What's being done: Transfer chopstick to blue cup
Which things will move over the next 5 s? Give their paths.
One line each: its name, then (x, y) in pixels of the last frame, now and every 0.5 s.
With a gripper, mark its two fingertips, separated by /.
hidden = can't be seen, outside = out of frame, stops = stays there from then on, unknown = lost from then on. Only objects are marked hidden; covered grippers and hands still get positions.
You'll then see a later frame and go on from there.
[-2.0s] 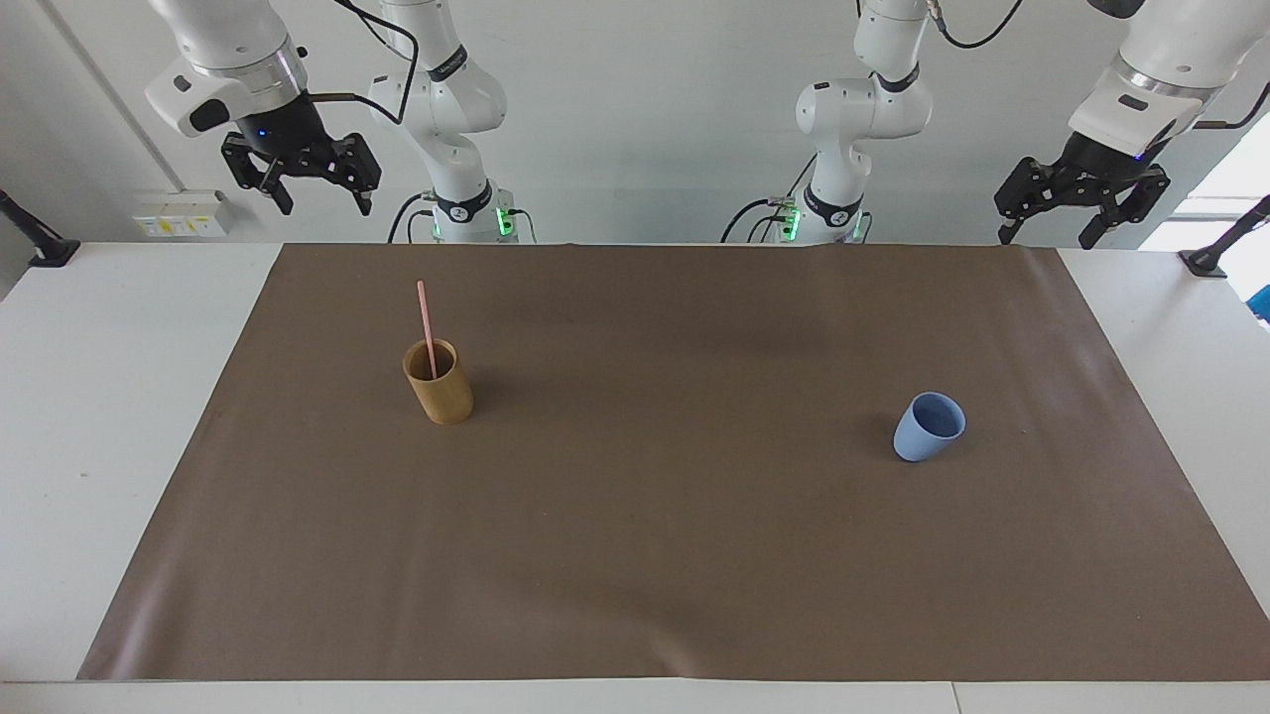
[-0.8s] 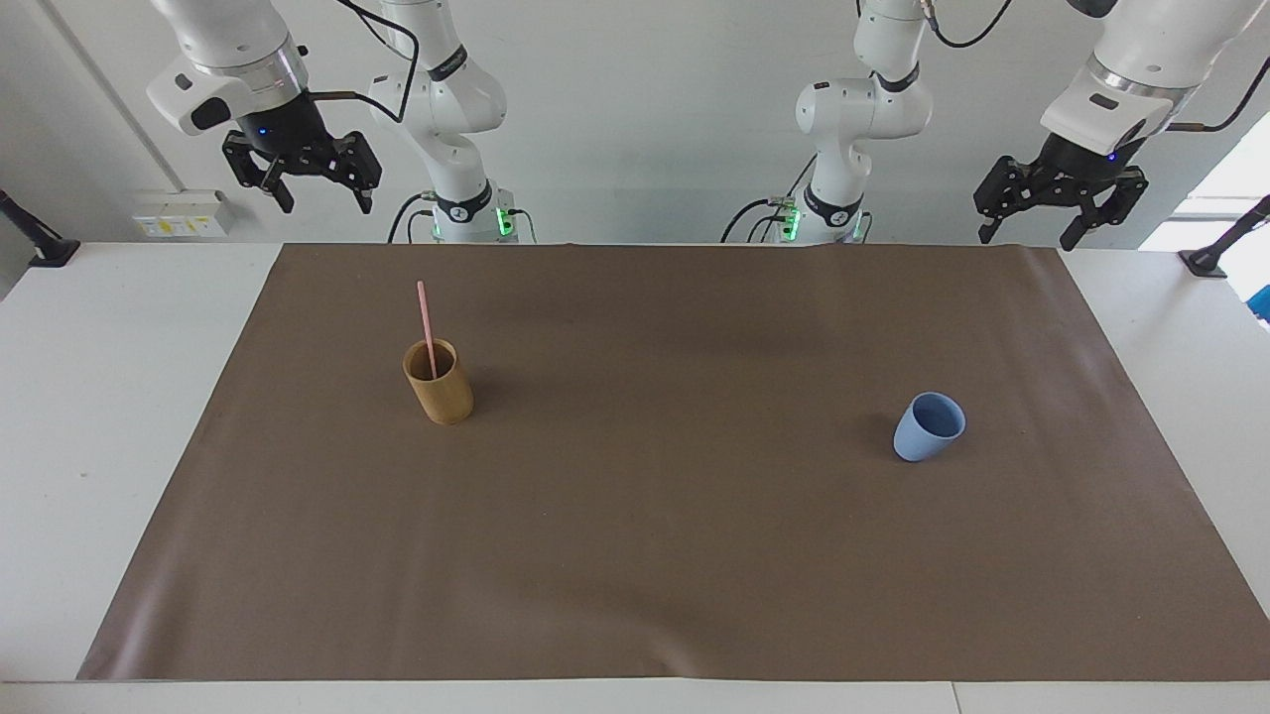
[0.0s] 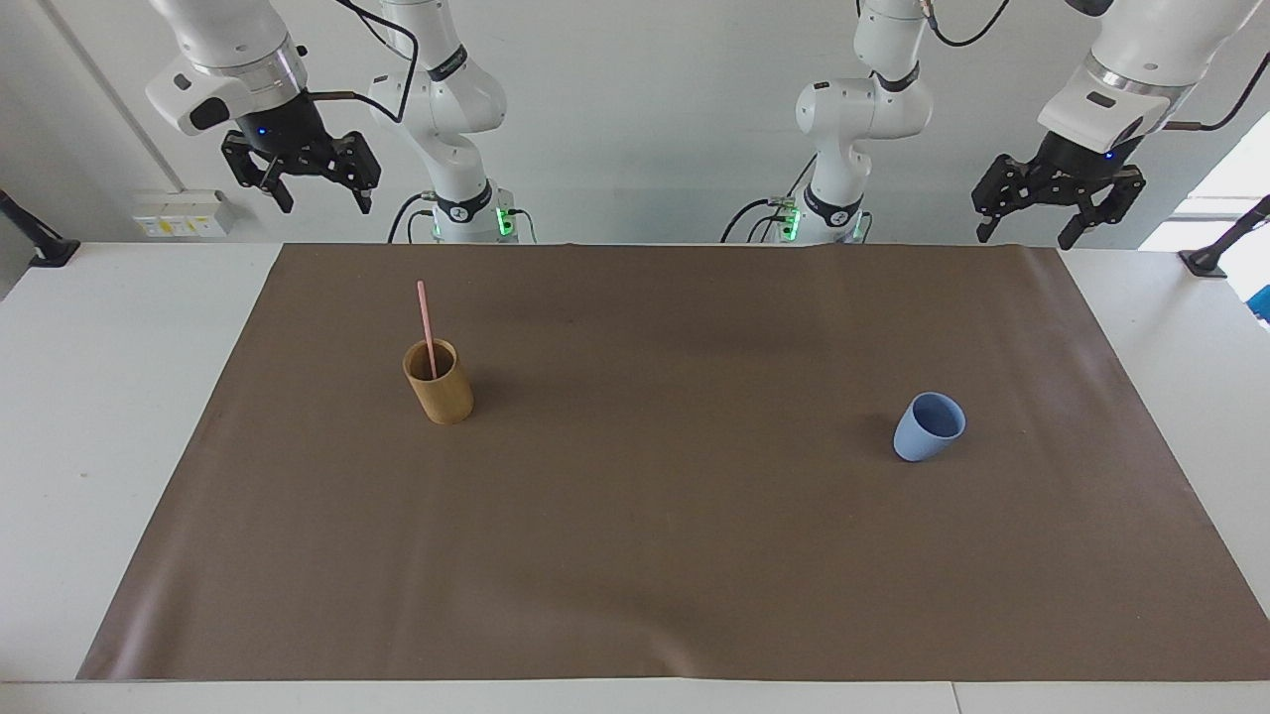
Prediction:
blue cup: (929, 426) (929, 426) (929, 426) (929, 426) (929, 426) (928, 426) (926, 425) (875, 410) (751, 391) (652, 358) (643, 349)
robot's left gripper: (988, 237)/(1064, 243) (990, 240)/(1067, 247) (986, 283)/(1062, 288) (955, 368)/(1023, 374) (932, 411)/(991, 414) (919, 428)/(967, 431) (949, 435)/(952, 435) (906, 416)/(909, 416) (764, 393)/(767, 393) (668, 360)/(671, 360) (652, 357)/(671, 357)

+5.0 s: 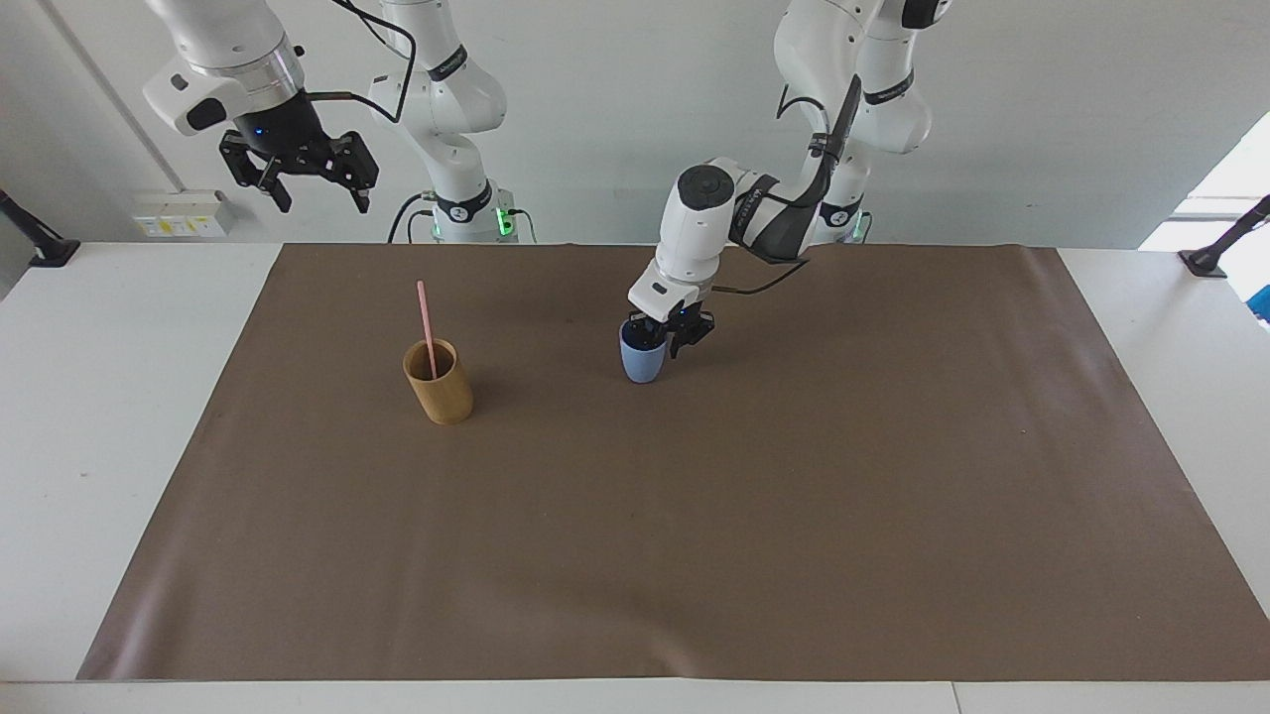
pink chopstick: (431, 347) (431, 347) (431, 347) (431, 347) (431, 347) (431, 347) (431, 347) (431, 347) (431, 347) (425, 341) (430, 291)
robot's left gripper: (653, 357)/(669, 357) (639, 344)/(692, 345) (716, 332)/(772, 335) (892, 320)/(958, 325) (1018, 264)/(1090, 267) (1004, 250)/(1075, 254) stops
robot's right gripper: (289, 205)/(362, 207) (289, 205)/(362, 207) (289, 205)/(362, 207) (290, 205)/(362, 207) (290, 206)/(362, 207) (337, 281)/(401, 282) (377, 303)/(434, 306) (393, 301)/(445, 306) (423, 302)/(439, 303) (426, 294)/(429, 294) (427, 235)/(430, 235)

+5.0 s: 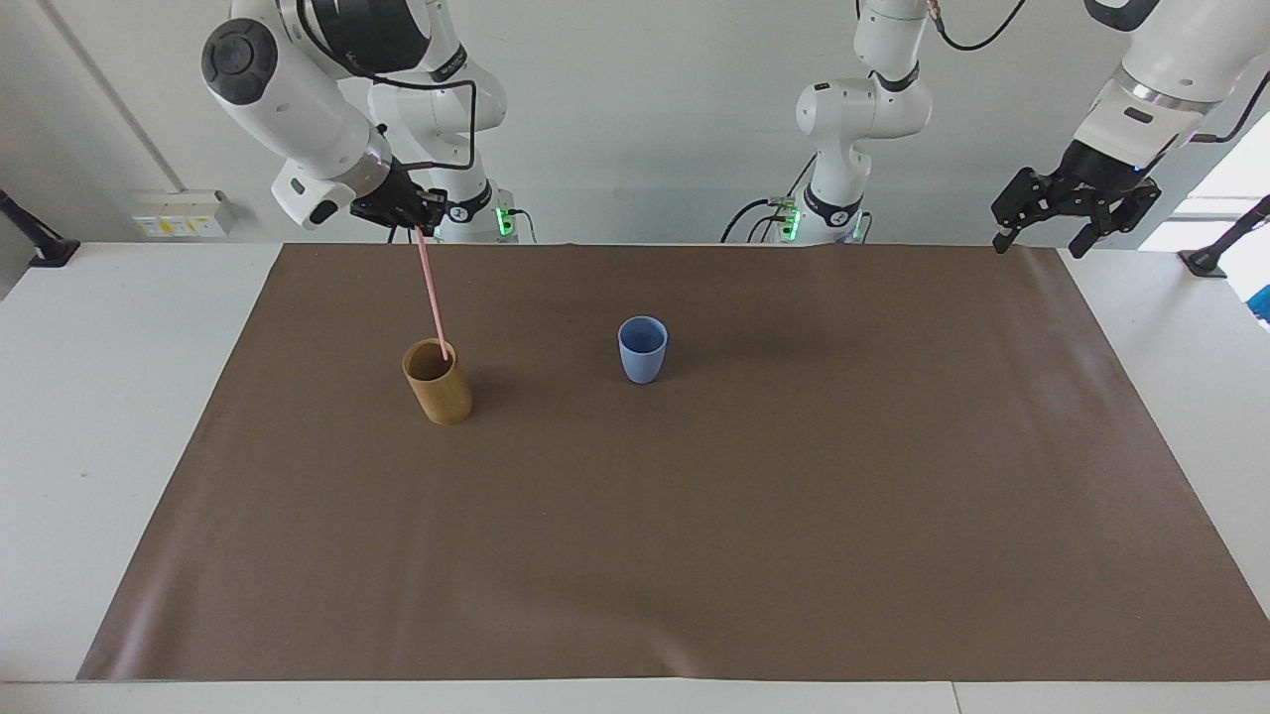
pink chopstick: (431, 288) (509, 273) (611, 277) (641, 282) (641, 306) (650, 318) stops
robot's right gripper: (428, 231)/(431, 230) (531, 207)/(535, 207) (641, 212)/(644, 213) (655, 231)/(658, 232) (657, 261)/(660, 262) (635, 276)/(661, 286) (545, 299)/(601, 313) (449, 290)/(511, 298) (370, 230)/(439, 240) (305, 215)/(377, 219) (303, 221)/(375, 222)

